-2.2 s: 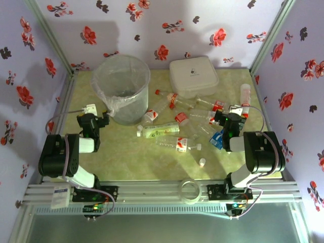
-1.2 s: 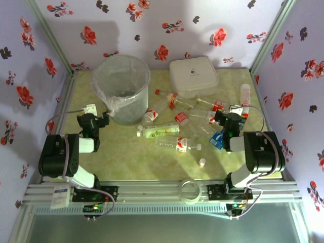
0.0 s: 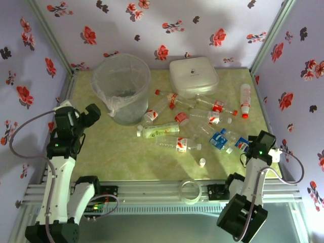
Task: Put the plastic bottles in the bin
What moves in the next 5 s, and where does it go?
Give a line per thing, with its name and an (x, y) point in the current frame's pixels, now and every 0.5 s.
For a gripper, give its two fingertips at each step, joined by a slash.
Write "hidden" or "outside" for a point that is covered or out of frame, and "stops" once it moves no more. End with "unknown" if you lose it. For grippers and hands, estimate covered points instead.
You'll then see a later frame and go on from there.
Pepsi bottle with blue cap: (239, 142) (241, 142) (247, 139) (247, 124) (213, 91) (159, 68) (137, 75) (123, 89) (124, 91) (125, 91) hidden
blue-label bottle with white cap: (215, 137) (215, 137) (209, 141) stops
robot's left gripper: (78, 119)/(94, 107) (81, 119)/(96, 108) (82, 118)/(96, 107) (77, 109)/(91, 99) (79, 96)/(93, 88) (89, 100)/(102, 92) (86, 98)/(101, 92) (84, 106)/(100, 99) (84, 106)/(99, 99) (87, 92)/(105, 87) (132, 92)/(150, 94)
robot's right gripper: (254, 141)/(253, 160) (254, 143)/(251, 160) (261, 140)/(260, 152) (269, 121)/(270, 132) (230, 77)/(235, 84) (159, 53)/(166, 54) (140, 57)/(149, 56) (132, 73)/(149, 69) (185, 72)/(205, 75) (208, 125)/(222, 133) (205, 138)/(218, 147)

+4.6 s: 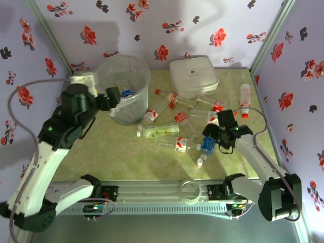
blue-label bottle with white cap: (210, 142) (209, 142) (214, 139) (203, 130) (188, 119) (174, 108) (162, 95) (149, 82) (130, 76) (123, 78) (130, 90)
robot's left gripper: (97, 91)/(116, 88) (132, 91)/(150, 93) (133, 90)/(152, 91) (143, 87)/(160, 90) (156, 89)/(171, 91) (171, 95)/(181, 96) (170, 91)/(178, 92) (137, 63)/(146, 62) (103, 50)/(113, 47) (114, 64)/(123, 62) (114, 71)/(129, 68)
robot's right gripper: (207, 133)/(220, 141) (205, 138)/(218, 147) (209, 139)/(219, 145) (211, 121)/(221, 124) (175, 117)/(182, 115) (167, 112)/(173, 109) (165, 111)/(176, 106) (191, 105)/(204, 104) (195, 111)/(208, 114) (200, 110)/(214, 115) (215, 113)/(229, 124)

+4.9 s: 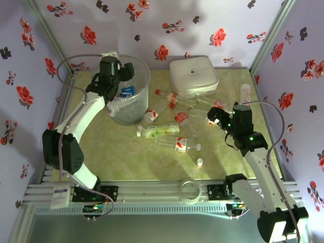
robot's left gripper: (114, 69)/(129, 66) (111, 72)/(127, 69) (100, 78)/(118, 75) (99, 87)/(117, 85) (99, 87)/(117, 84) (104, 85)/(120, 82) (108, 84)/(124, 82) (105, 87)/(122, 85) (108, 85)/(124, 83) stops
robot's right gripper: (212, 112)/(226, 121) (232, 109)/(247, 121) (241, 103)/(254, 113) (241, 109)/(252, 117) (242, 115)/(248, 120) (244, 114)/(249, 118) (242, 112)/(255, 121) (242, 105)/(253, 111) (241, 106)/(249, 111) (243, 113)/(248, 116) (242, 110)/(247, 113)

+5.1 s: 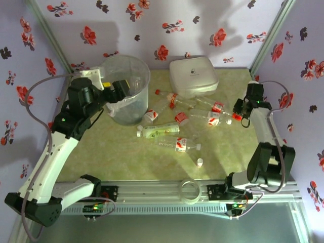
white bottle with red cap: (247, 100) (195, 95) (165, 94) (161, 90) (159, 92) (141, 69) (116, 60) (113, 67) (120, 86) (115, 96) (114, 96)
robot's left gripper: (110, 84)/(126, 81) (128, 83)/(142, 82) (158, 88)/(170, 88) (161, 87)/(171, 86) (160, 82)/(168, 82) (138, 63)/(146, 61) (99, 51)/(108, 48) (109, 69)/(117, 67) (117, 81)/(132, 83) (113, 74)/(129, 77) (114, 84)/(131, 86)
robot's right gripper: (238, 109)/(243, 112) (191, 108)/(196, 108) (161, 109)/(165, 107) (157, 105)/(161, 103) (156, 106)/(166, 102) (188, 101)/(201, 98) (193, 108)/(208, 108) (196, 110)/(213, 111) (199, 111)/(216, 112) (205, 113)/(224, 116) (199, 121)/(214, 123)

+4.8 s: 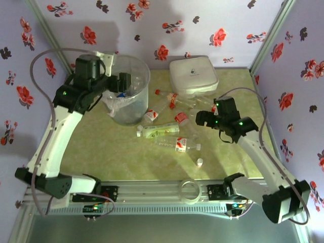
clear bottle with red-and-white label: (210, 118) (210, 118) (210, 118) (209, 117) (210, 116) (205, 113) (197, 111) (186, 111) (178, 110) (175, 106) (152, 86)
robot's left gripper: (110, 74)/(128, 76) (123, 100)/(137, 100) (128, 107)/(141, 105) (117, 95)/(132, 95) (112, 92)/(128, 93) (116, 91)/(132, 92) (140, 90)/(154, 93) (165, 101)/(178, 108) (175, 110)/(185, 117) (176, 108)/(183, 114) (161, 88)/(170, 94)
robot's right gripper: (200, 117)/(217, 120) (211, 115)/(226, 124) (224, 110)/(227, 126) (217, 109)/(218, 124) (216, 110)/(216, 121) (223, 104)/(224, 114) (211, 97)/(216, 101) (188, 101)/(192, 100) (181, 101)/(184, 99) (181, 98)/(187, 95) (195, 101)/(209, 98)

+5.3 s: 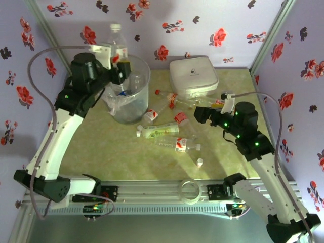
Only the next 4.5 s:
clear bottle with red-and-white label: (119, 60) (116, 63) (123, 80) (128, 90) stops
clear cola bottle with red label and cap: (217, 104) (217, 104) (217, 104) (217, 104) (217, 104) (217, 104) (216, 105) (220, 103) (214, 105) (201, 108)
robot's left gripper: (116, 61)/(129, 63) (107, 65)/(120, 64) (109, 70)/(124, 69) (107, 68)/(122, 67) (127, 85)/(142, 91) (124, 96)/(140, 101) (124, 95)/(140, 101) (123, 95)/(140, 101) (142, 93)/(156, 99) (174, 105)/(187, 114)
robot's right gripper: (196, 107)/(211, 106) (199, 111)/(216, 111) (200, 113)/(217, 113) (209, 115)/(227, 120) (227, 107)/(231, 123) (223, 97)/(222, 112) (222, 100)/(219, 111) (228, 99)/(227, 107) (219, 96)/(223, 102) (199, 101)/(203, 103)

